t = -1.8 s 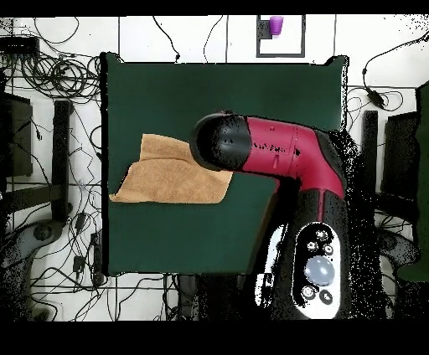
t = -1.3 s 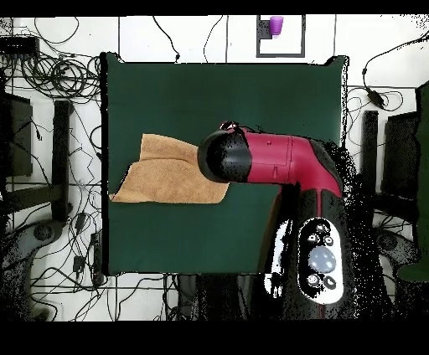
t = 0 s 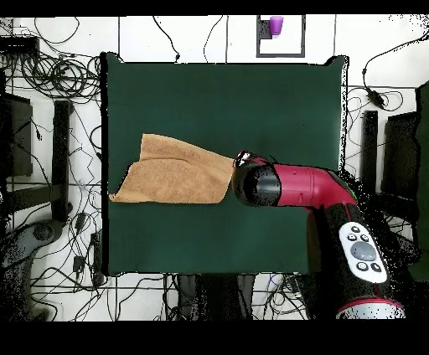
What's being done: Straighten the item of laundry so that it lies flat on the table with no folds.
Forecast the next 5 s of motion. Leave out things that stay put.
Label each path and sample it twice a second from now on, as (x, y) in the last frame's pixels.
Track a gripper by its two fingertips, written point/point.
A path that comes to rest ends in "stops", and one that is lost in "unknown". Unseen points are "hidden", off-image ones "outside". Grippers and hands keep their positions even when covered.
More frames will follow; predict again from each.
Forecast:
gripper: (251, 154)/(263, 160) (247, 169)/(258, 175) (221, 177)/(234, 180) (214, 171)/(228, 173) (226, 166)/(239, 169) (235, 168)/(248, 172) (240, 183)/(252, 188) (232, 183)/(244, 188) (222, 180)/(235, 185) (215, 175)/(227, 180) (212, 182)/(224, 186)

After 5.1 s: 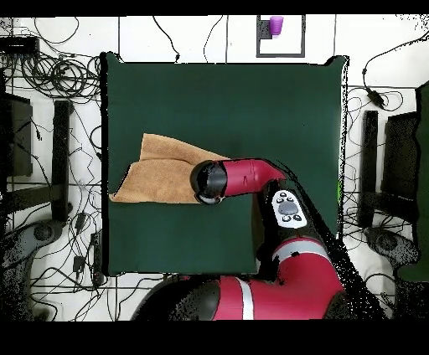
gripper: (213, 181)/(225, 185) (217, 179)/(229, 183) (219, 177)/(231, 182) (220, 177)/(232, 181) (242, 171)/(253, 177) (255, 165)/(267, 171) (251, 162)/(263, 168) (246, 164)/(257, 170) (238, 168)/(248, 173) stops

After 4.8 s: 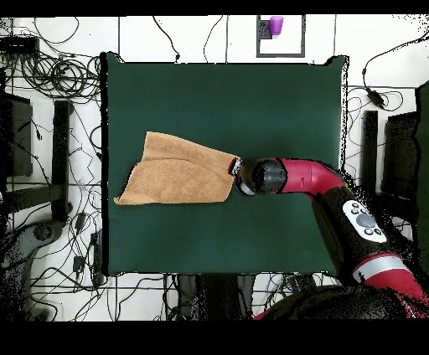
gripper: (236, 167)/(246, 172) (236, 167)/(247, 172) (236, 167)/(246, 172) (221, 164)/(232, 169) (194, 160)/(206, 164) (197, 163)/(209, 167) (209, 165)/(220, 169) (213, 165)/(225, 170) (222, 163)/(234, 168) (231, 162)/(243, 167) (226, 163)/(237, 169)

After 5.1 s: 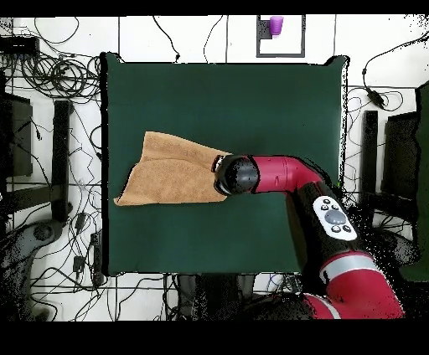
gripper: (225, 163)/(237, 168) (221, 166)/(232, 170) (222, 165)/(233, 170) (224, 165)/(235, 170) (235, 166)/(246, 172) (237, 166)/(248, 172) (237, 166)/(248, 172) (237, 168)/(248, 172) (244, 169)/(255, 174) stops

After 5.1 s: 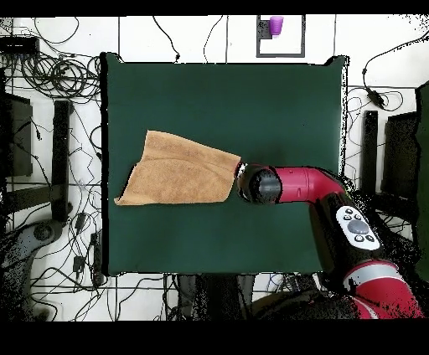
gripper: (246, 168)/(257, 173) (248, 165)/(260, 169) (247, 165)/(258, 169) (253, 173)/(264, 178) (252, 178)/(263, 183) (240, 173)/(251, 177) (235, 170)/(247, 174) (233, 176)/(244, 180) (232, 177)/(244, 180) (232, 176)/(244, 179) (234, 177)/(234, 177)

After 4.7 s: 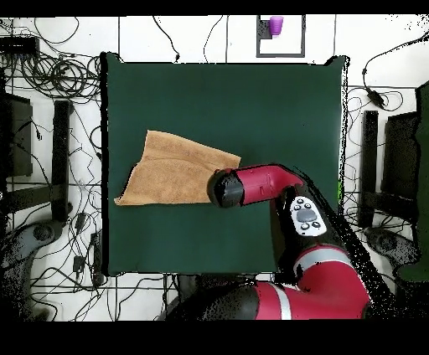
gripper: (231, 176)/(240, 178) (234, 177)/(234, 177) (234, 177)/(234, 177) (238, 177)/(238, 177) (259, 177)/(259, 177) (275, 177)/(275, 177) (275, 178)/(275, 178) (266, 177)/(266, 177) (238, 167)/(238, 167) (206, 160)/(206, 160) (174, 162)/(174, 162)

